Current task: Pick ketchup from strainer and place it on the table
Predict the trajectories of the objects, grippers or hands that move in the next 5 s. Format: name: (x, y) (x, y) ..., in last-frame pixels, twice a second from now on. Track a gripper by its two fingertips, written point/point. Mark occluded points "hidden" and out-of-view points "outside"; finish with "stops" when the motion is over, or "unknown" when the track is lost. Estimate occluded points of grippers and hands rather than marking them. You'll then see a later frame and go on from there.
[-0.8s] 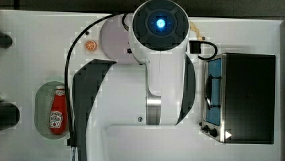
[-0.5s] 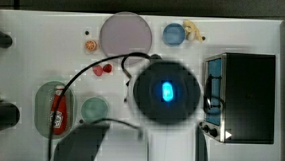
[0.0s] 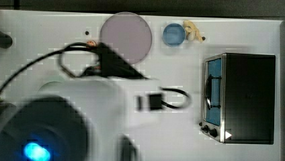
red ketchup bottle: hidden (58, 111) (58, 111) (60, 111) (61, 111) (60, 111) (46, 114) (32, 117) (29, 111) (67, 87) hidden
gripper: (129, 102)/(101, 79) (78, 102)/(52, 92) (45, 113)/(18, 110) (49, 111)/(26, 112) (67, 111)/(47, 111) (68, 111)/(50, 109) (62, 113)/(49, 112) (40, 123)/(25, 119) (26, 114)/(9, 112) (68, 84)/(50, 80) (127, 75)/(111, 69)

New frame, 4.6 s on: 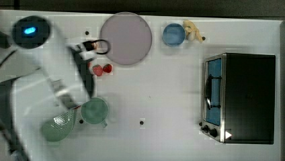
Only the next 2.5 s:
red ketchup bottle: (82, 78) hidden hidden hidden hidden (152, 80)
gripper: (85, 81)/(68, 76) (136, 73)/(120, 69) (154, 76)/(139, 72) (155, 94)/(141, 90) (159, 95)/(140, 89) (172, 76)/(150, 66)

